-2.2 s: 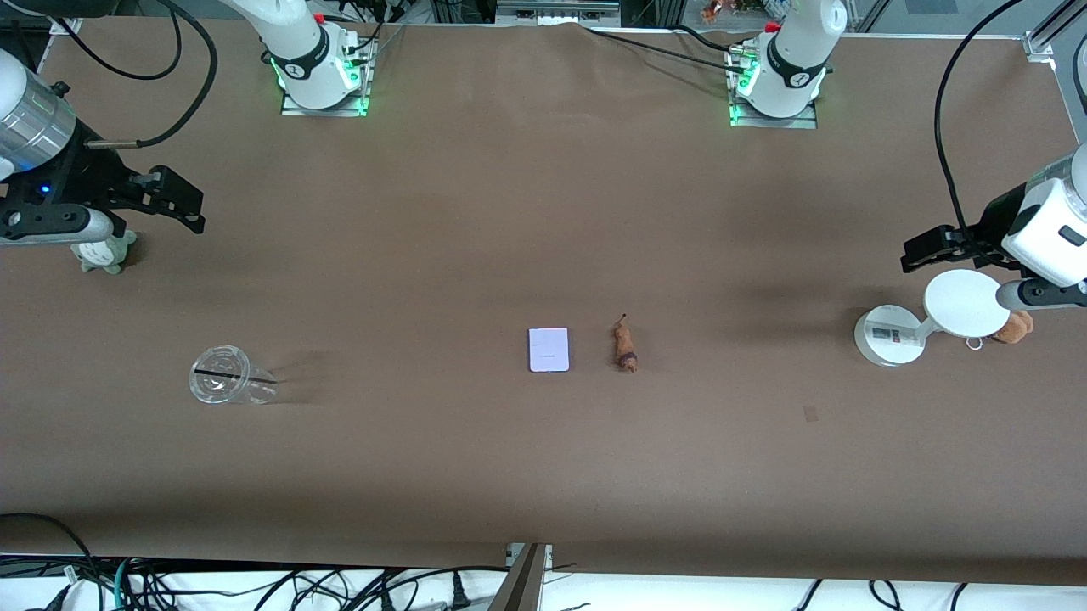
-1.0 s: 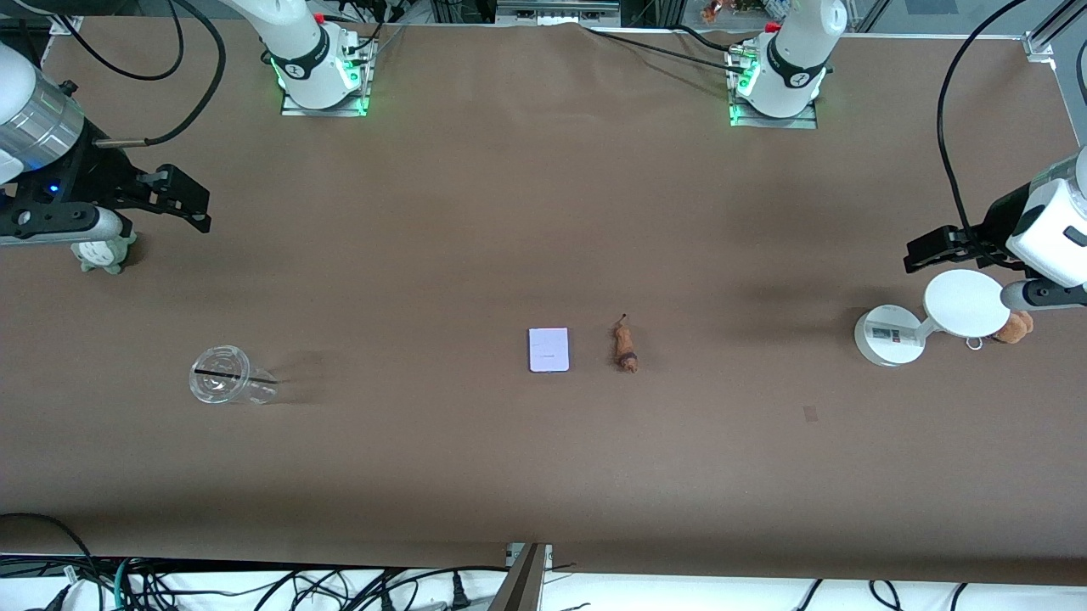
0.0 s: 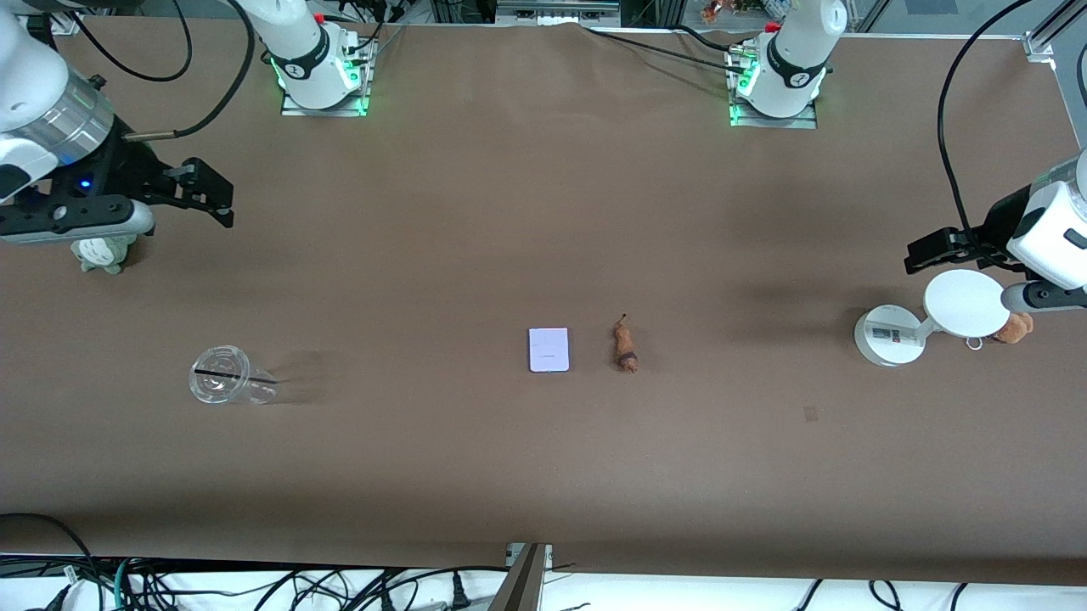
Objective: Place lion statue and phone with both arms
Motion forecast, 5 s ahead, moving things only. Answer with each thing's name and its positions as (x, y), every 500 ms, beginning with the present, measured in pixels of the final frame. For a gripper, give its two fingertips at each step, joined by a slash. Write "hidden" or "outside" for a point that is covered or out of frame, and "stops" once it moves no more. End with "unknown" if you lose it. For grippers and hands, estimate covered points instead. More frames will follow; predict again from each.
brown lion statue: (623, 345) (623, 345) (623, 345) (623, 345) (623, 345) (623, 345) (623, 345) (623, 345) (666, 353) (729, 365) (772, 358)
robot's left gripper: (910, 266)/(975, 261) (896, 267)/(961, 263) (828, 283)/(886, 283) (705, 308)/(759, 305) (614, 321)/(663, 315) (598, 329)/(643, 326) (590, 334)/(635, 332) (599, 339)/(635, 338) (625, 354)/(641, 353) (707, 365)/(724, 363) (794, 353)/(811, 353)
robot's right gripper: (155, 230)/(227, 223) (166, 229)/(237, 221) (163, 235)/(235, 227) (166, 239)/(238, 230) (204, 254)/(271, 243) (225, 270)/(289, 260) (261, 290)/(319, 281) (333, 286)/(391, 272) (417, 296)/(472, 288) (494, 313)/(544, 309) (526, 323)/(573, 317)

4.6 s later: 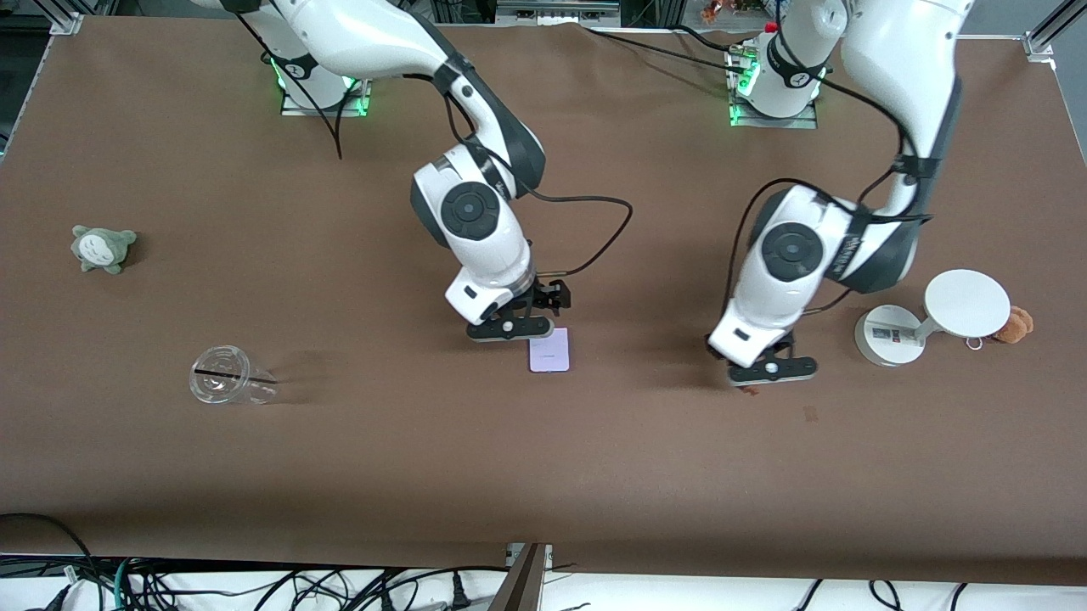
brown lion statue: (744, 368) (781, 355) (817, 341) (847, 329) (843, 329) stops
lavender phone: (549, 350) (549, 350) (549, 350) (546, 352) (530, 363) (513, 374) (475, 386) (392, 397) (358, 394) (352, 390) (350, 389)
robot's left gripper: (729, 360)/(746, 359) (807, 351)/(824, 350) (821, 336)/(837, 335) (835, 324)/(851, 323) (830, 325)/(846, 324) (829, 327)/(848, 326) (818, 324)/(867, 324) (820, 317)/(873, 316) (846, 305)/(906, 302) (903, 272)/(971, 267) (941, 256)/(1012, 247)
robot's right gripper: (505, 315)/(554, 311) (528, 326)/(574, 319) (528, 340)/(573, 334) (526, 346)/(570, 344) (528, 347)/(571, 345) (520, 359)/(557, 359) (455, 389)/(495, 385) (363, 398)/(403, 391) (335, 390)/(374, 386) (322, 390)/(365, 386) (305, 384)/(354, 379)

